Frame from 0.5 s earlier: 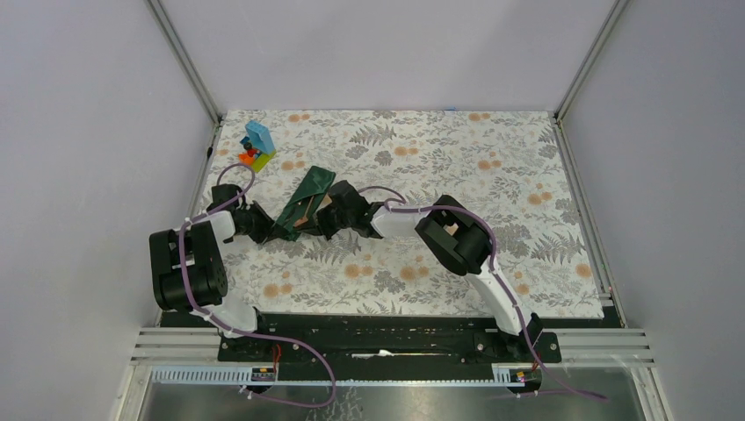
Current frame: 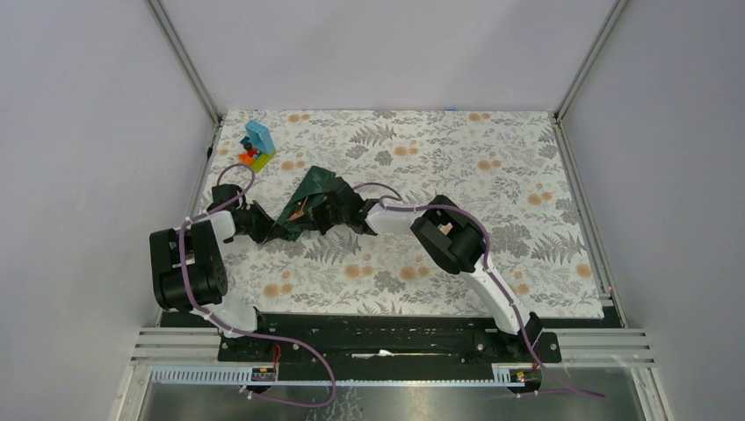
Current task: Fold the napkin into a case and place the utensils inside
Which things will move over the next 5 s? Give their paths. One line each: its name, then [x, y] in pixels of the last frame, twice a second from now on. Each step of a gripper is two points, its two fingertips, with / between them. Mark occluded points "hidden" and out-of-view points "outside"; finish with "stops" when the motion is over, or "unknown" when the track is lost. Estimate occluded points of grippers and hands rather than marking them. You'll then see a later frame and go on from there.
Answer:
robot's right gripper: [294, 222]/[294, 222] [293, 220]/[295, 224] [289, 215]/[298, 232] [295, 224]/[308, 243] [318, 235]/[339, 241] [354, 249]/[377, 246] [367, 250]/[390, 246] stops

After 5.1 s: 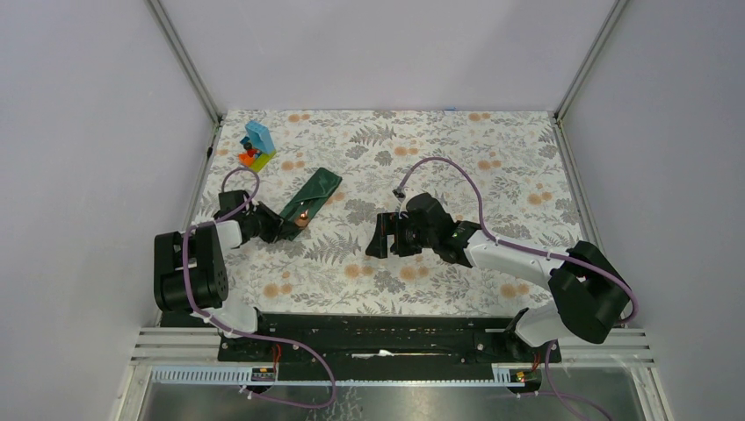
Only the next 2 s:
robot's left gripper: [298, 226]/[298, 226] [291, 226]/[292, 225] [282, 224]/[286, 218] [306, 150]/[325, 152] [268, 86]/[298, 121]
robot's right gripper: [367, 251]/[390, 248] [368, 252]/[391, 249] [373, 251]/[396, 248] [422, 187]/[458, 179] [541, 154]/[583, 150]

